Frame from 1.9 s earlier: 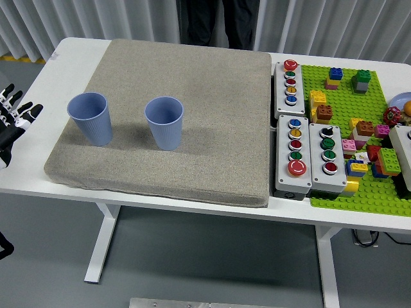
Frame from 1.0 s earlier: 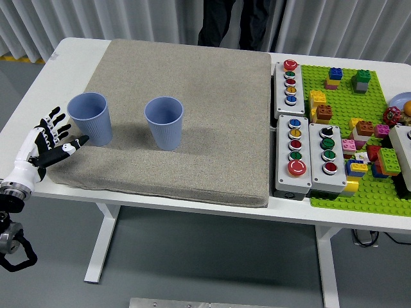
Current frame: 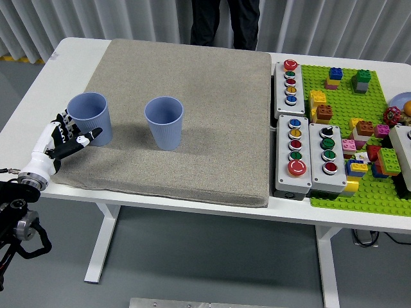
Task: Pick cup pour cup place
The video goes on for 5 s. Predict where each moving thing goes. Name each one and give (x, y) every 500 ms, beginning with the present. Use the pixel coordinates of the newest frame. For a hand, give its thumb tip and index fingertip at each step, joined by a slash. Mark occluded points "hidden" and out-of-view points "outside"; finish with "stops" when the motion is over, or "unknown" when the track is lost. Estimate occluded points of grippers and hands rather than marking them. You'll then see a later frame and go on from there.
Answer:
blue ribbed plastic cup: (91, 119) (91, 119) (91, 119) (91, 119) (96, 121) (90, 121) (88, 99) (101, 78) (116, 72) (129, 71) (130, 74)
left hand (white and black robot hand): (101, 130)/(72, 107) (103, 124)/(74, 104) (108, 121)/(79, 103) (112, 122)/(85, 103) (118, 124)/(97, 107) (111, 117)/(89, 104) (113, 100)/(90, 82) (127, 90)/(106, 63) (141, 92)/(123, 54) (151, 95)/(134, 52) (151, 99)/(137, 54)

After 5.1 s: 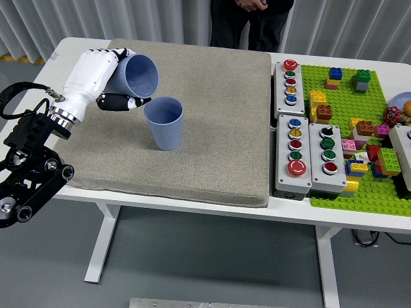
blue ribbed plastic cup: (130, 75) (131, 77) (132, 79) (133, 83) (135, 83) (139, 83) (141, 82) (139, 82) (138, 80) stops
left hand (white and black robot hand): (150, 99)/(137, 55) (151, 101)/(143, 58) (150, 102)/(145, 60) (148, 106)/(146, 65) (149, 106)/(150, 65) (152, 106)/(153, 65) (151, 104)/(154, 64) (149, 105)/(153, 65) (148, 102)/(153, 62) (148, 101)/(153, 61) (148, 99)/(154, 59)
hand (human hand) on the right: (265, 3)/(265, 8) (271, 4)/(270, 10) (266, 4)/(265, 9) (244, 1)/(243, 4) outside (219, 0)/(216, 3) (247, 14)/(247, 19) (222, 13)/(223, 19) (195, 4)/(194, 9) (186, 1)/(185, 6) (207, 12)/(208, 17)

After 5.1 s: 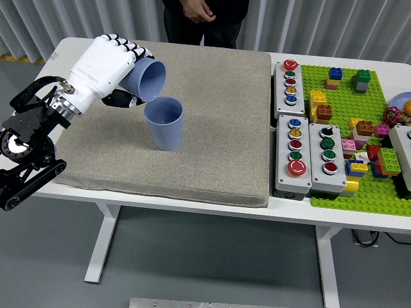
blue ribbed plastic cup: (139, 77) (130, 73) (104, 67) (84, 72) (85, 84) (87, 99) (87, 112) (86, 118) (85, 121) stops
left hand (white and black robot hand): (148, 98)/(154, 58) (145, 95)/(142, 54) (127, 82)/(109, 48) (111, 75)/(86, 55) (111, 85)/(85, 67) (111, 96)/(85, 81) (110, 107)/(85, 94) (109, 112)/(83, 100) (107, 116)/(82, 103) (107, 116)/(82, 101) (103, 112)/(74, 95)
hand (human hand) on the right: (212, 15)/(213, 20) (218, 19)/(219, 25) (200, 21)/(201, 27) (182, 21)/(182, 28) (181, 23)/(182, 29) (204, 32)/(205, 38) (228, 40)/(229, 46) (234, 43)/(233, 48) (218, 38)/(218, 44) (202, 35)/(203, 42) (196, 35)/(197, 41)

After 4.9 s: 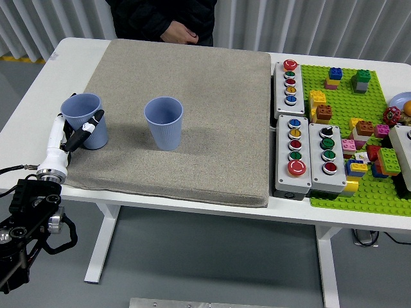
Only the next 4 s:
left hand (white and black robot hand): (103, 111)/(74, 94) (102, 116)/(73, 96) (87, 114)/(57, 94) outside outside outside outside outside outside
hand (human hand) on the right: (195, 35)/(196, 42) (199, 34)/(200, 40) (207, 31)/(214, 36) (225, 37)/(225, 44) (237, 42)/(236, 47) (237, 42)/(236, 47) (231, 37)/(230, 44) (214, 34)/(213, 41) (215, 36)/(214, 43)

